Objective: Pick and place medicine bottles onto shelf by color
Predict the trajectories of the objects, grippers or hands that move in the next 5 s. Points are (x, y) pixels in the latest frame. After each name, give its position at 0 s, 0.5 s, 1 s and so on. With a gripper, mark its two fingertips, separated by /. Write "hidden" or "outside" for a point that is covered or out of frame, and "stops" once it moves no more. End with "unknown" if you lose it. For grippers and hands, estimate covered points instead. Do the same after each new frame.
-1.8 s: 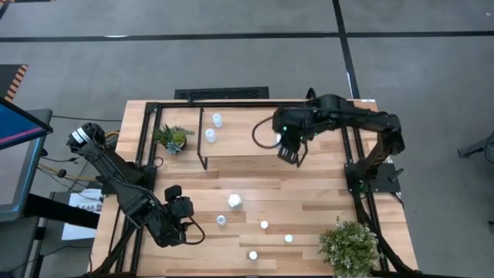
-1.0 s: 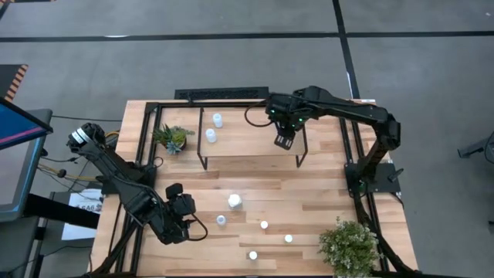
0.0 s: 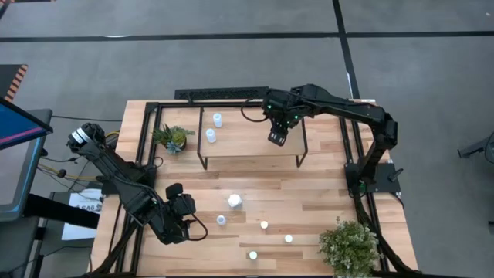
robot's left gripper: (194, 208)/(196, 219) (194, 208)/(196, 219) (194, 208)/(196, 219) (194, 209)/(196, 220) (194, 210)/(196, 221) (195, 209)/(197, 221) (195, 209)/(197, 221) (195, 209)/(197, 221) (195, 209)/(197, 221) (196, 209)/(198, 220) (214, 210)/(218, 220)
robot's right gripper: (275, 132)/(281, 121) (275, 141)/(280, 129) (284, 193)/(285, 176) (248, 216)/(248, 199) (236, 211)/(234, 195) (236, 210)/(233, 195) (234, 205)/(232, 190) (234, 206)/(232, 191) (236, 208)/(235, 194) (245, 205)/(245, 191) (272, 201)/(273, 184)

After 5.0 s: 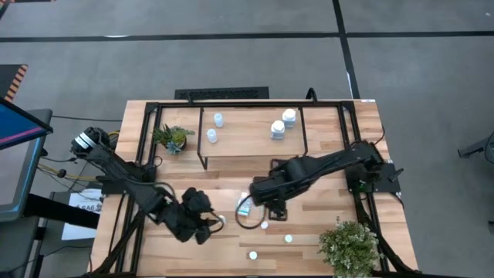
large white medicine bottle: (244, 205) (244, 205) (244, 203) (244, 204) (246, 204) (239, 202) (234, 200) hidden (228, 204) (228, 203) (238, 202)
robot's left gripper: (214, 210)/(218, 220) (243, 206)/(249, 217) (242, 196)/(251, 205) (232, 194)/(242, 203) (235, 196)/(244, 206) (224, 192)/(231, 204) (220, 189)/(226, 202) (231, 193)/(238, 206) (234, 192)/(241, 204) (233, 194)/(239, 205) (243, 195)/(247, 203)
robot's right gripper: (272, 201)/(273, 184) (296, 196)/(297, 178) (326, 194)/(321, 175) (334, 193)/(327, 174) (334, 193)/(327, 174) (333, 194)/(327, 174) (326, 200)/(320, 180) stops

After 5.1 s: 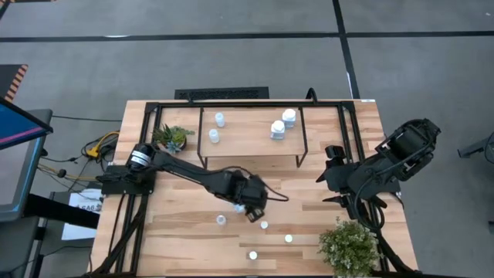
large white medicine bottle: (240, 202) (278, 148) (292, 137) (292, 140) (291, 141) (292, 139) (293, 141) (289, 141) stops
robot's left gripper: (250, 192)/(255, 201) (281, 138)/(286, 148) (293, 126)/(299, 135) (292, 133)/(298, 141) (291, 133)/(297, 141) (293, 132)/(298, 140) (294, 132)/(299, 140) (292, 130)/(299, 141) (299, 124)/(306, 136) (292, 149)/(296, 160) (287, 150)/(287, 151)

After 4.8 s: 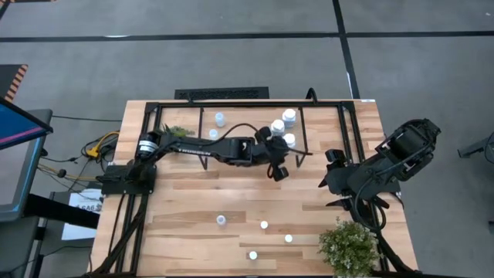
robot's left gripper: (285, 150)/(286, 153) (288, 143)/(288, 143) (289, 144)/(289, 144) (270, 168)/(271, 174) (229, 189)/(227, 200) (203, 194)/(201, 203) (205, 196)/(204, 204) (205, 197)/(204, 205) (205, 195)/(204, 204) (209, 209)/(207, 221) (216, 211)/(213, 227)
robot's right gripper: (327, 207)/(320, 187) (327, 207)/(320, 187) (327, 207)/(320, 187) (326, 207)/(320, 187) (309, 219)/(307, 200) (304, 236)/(304, 217) (301, 214)/(303, 197) (299, 232)/(301, 218) (295, 246)/(296, 230) (292, 243)/(293, 228) (294, 241)/(295, 226)

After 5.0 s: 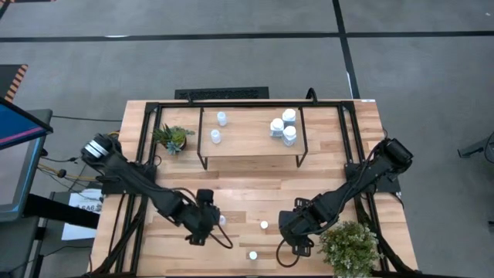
small pale blue bottle: (221, 220) hidden hidden hidden (218, 143) stops
robot's left gripper: (216, 211)/(213, 227) (224, 212)/(221, 227) (223, 215)/(222, 224) (224, 206)/(223, 211) (220, 147)/(221, 152) (216, 136)/(217, 141) (216, 132)/(217, 137) (216, 133)/(218, 142) (221, 129)/(224, 139) (211, 155)/(211, 166) (193, 176)/(192, 188)

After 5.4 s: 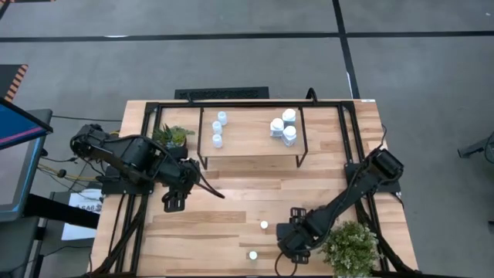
robot's left gripper: (190, 180)/(189, 193) (190, 179)/(190, 192) (190, 179)/(190, 192) (190, 179)/(190, 192) (191, 181)/(191, 194) (198, 183)/(198, 196) (200, 178)/(201, 191) stops
robot's right gripper: (293, 246)/(293, 231) (287, 246)/(287, 231) (286, 241)/(287, 231) (289, 236)/(290, 230) (280, 209)/(279, 202) (264, 151)/(262, 145) (259, 130)/(258, 125) (255, 132)/(253, 127) (254, 134)/(252, 129) (255, 137)/(253, 132) (255, 141)/(253, 136)

